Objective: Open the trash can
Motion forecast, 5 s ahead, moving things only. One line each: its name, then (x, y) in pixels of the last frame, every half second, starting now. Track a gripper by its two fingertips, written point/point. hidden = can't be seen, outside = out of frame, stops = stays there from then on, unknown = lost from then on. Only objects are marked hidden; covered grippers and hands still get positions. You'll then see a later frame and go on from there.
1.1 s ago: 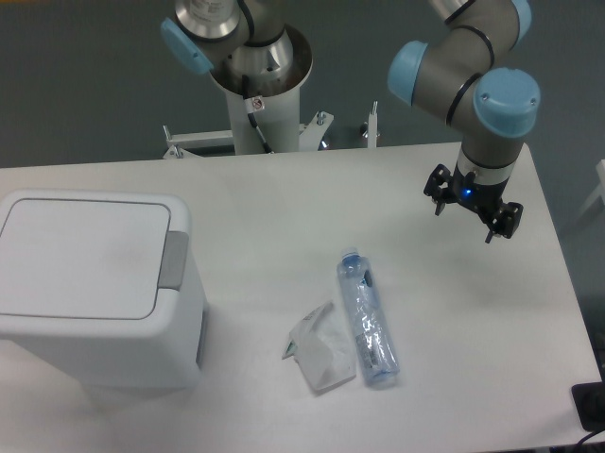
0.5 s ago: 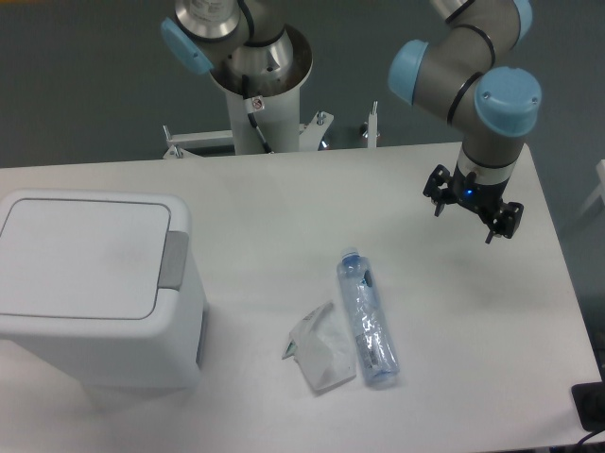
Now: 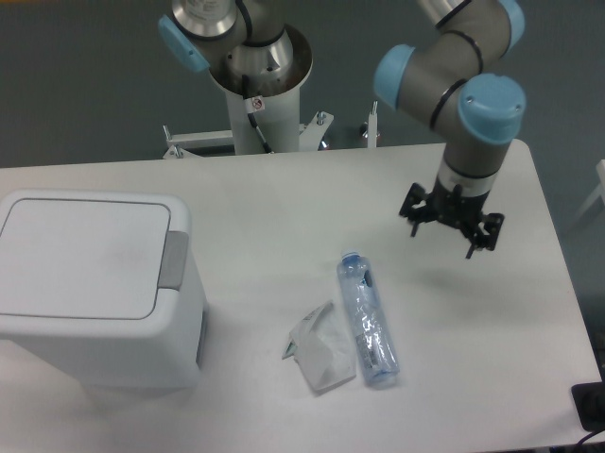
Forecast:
white trash can lid: (81, 258) (81, 258) (81, 258) (81, 258) (81, 258) (81, 258) (81, 258) (49, 238) (9, 222) (9, 236) (9, 236)
gripper: (469, 252)/(419, 232) (437, 273)/(382, 263) (406, 294)/(345, 289) (360, 293)/(293, 291) (290, 280)/(220, 265) (275, 277)/(206, 261) (254, 285)/(186, 267) (256, 286)/(188, 269) (256, 286)/(189, 269) (273, 288)/(203, 272) (454, 289)/(390, 291)

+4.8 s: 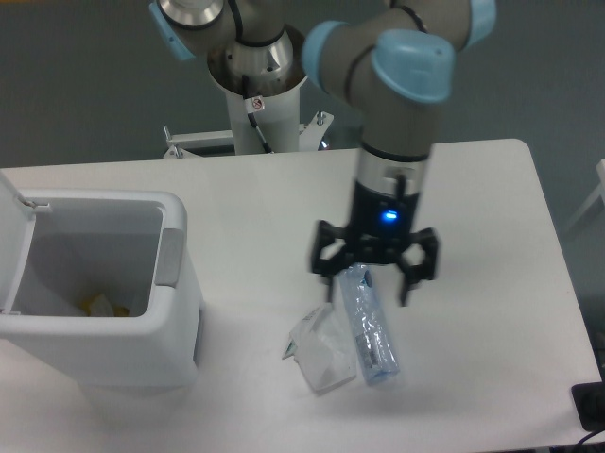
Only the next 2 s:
gripper: (401, 303)/(334, 298) (505, 288)/(442, 289) (502, 275)/(444, 264) (497, 240)/(446, 218) (494, 237)/(444, 214)

